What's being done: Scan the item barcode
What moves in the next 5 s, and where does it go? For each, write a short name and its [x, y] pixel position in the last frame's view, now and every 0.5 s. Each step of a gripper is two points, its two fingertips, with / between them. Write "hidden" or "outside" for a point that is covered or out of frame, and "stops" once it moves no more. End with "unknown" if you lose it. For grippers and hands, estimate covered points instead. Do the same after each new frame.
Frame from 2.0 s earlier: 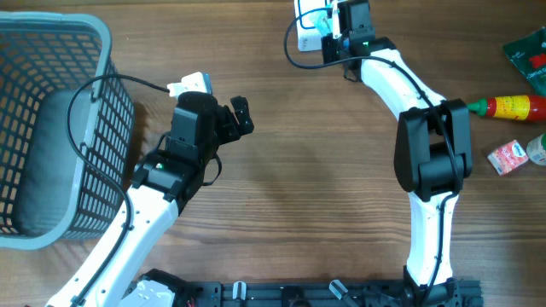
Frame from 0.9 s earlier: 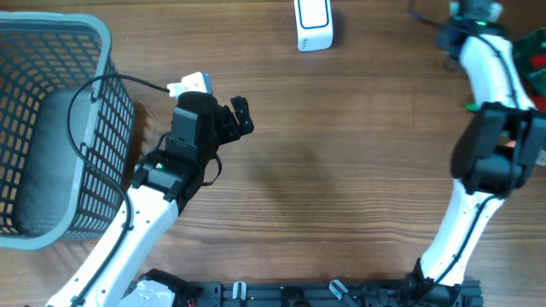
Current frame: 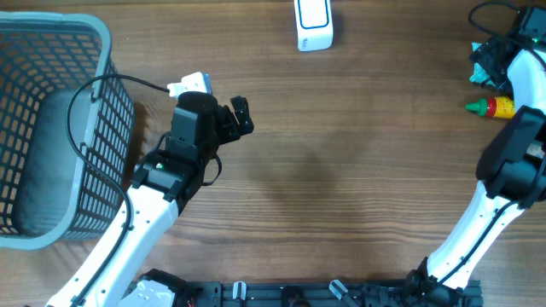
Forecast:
robot's right gripper: [483, 59]/[512, 86] outside/[528, 19] outside/[456, 1] [387, 8]/[440, 23] outside/[482, 15] outside/[538, 15] [491, 80]/[527, 108] [488, 135]/[496, 159] [475, 151]/[470, 170] [434, 150]/[467, 165] [420, 152]/[462, 161]

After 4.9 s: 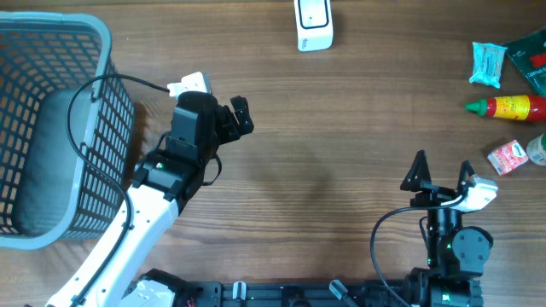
robot's left gripper: [205, 114]/[244, 102] [205, 114]/[244, 102] [205, 114]/[244, 102] [198, 109]/[241, 104] [161, 138]/[205, 135] [140, 158]/[184, 154] [143, 164]/[187, 162] [151, 162]/[194, 163] stops

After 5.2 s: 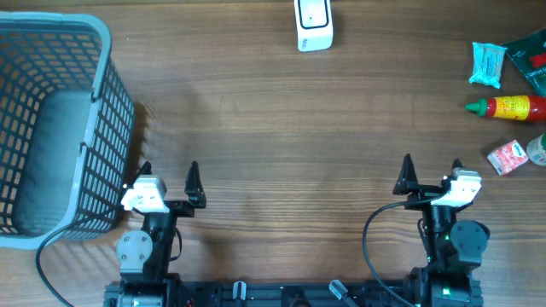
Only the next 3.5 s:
robot's right gripper: [407, 156]/[451, 160] [407, 155]/[444, 163] [402, 155]/[441, 161] [390, 158]/[436, 154] stops

